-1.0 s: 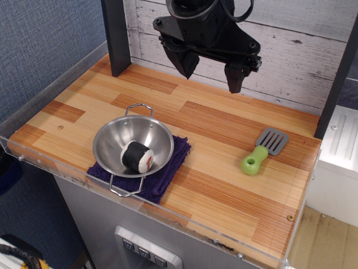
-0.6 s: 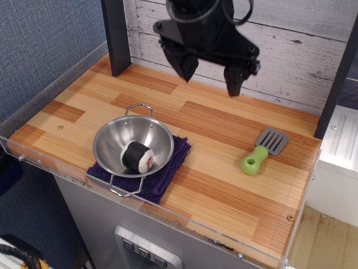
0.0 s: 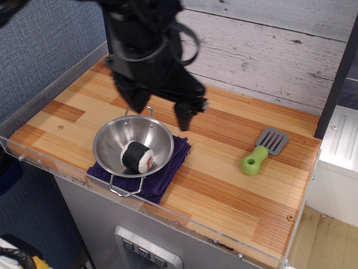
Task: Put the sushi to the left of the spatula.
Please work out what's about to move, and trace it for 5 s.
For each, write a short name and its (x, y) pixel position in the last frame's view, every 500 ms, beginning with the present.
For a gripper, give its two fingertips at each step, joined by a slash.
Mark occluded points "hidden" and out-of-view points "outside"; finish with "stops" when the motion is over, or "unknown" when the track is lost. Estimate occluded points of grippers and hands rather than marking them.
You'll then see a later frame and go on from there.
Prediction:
black and white sushi roll: (137, 157) (137, 157) (137, 157) (130, 162) (128, 159) (129, 135) (130, 112) (162, 79) (208, 59) (221, 79) (234, 103)
black robot gripper: (138, 113)/(183, 130) (118, 137)/(163, 153) (110, 160)/(153, 177) (108, 165)/(145, 178) (110, 164)/(143, 174) (112, 141)/(143, 150) (114, 119)/(143, 127) (148, 87)/(176, 94) (194, 67)/(222, 75) (208, 85)/(233, 94) (221, 108)/(245, 117)

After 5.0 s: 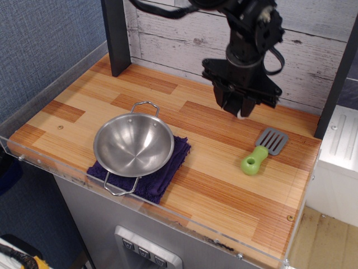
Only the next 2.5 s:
black and white sushi roll: (234, 103) (238, 112) (239, 117) stops
black robot gripper: (221, 108)/(245, 117) (221, 116)/(249, 128) (215, 123)/(251, 139) (213, 95)/(253, 111) (207, 65)/(252, 80) (203, 50)/(252, 65)

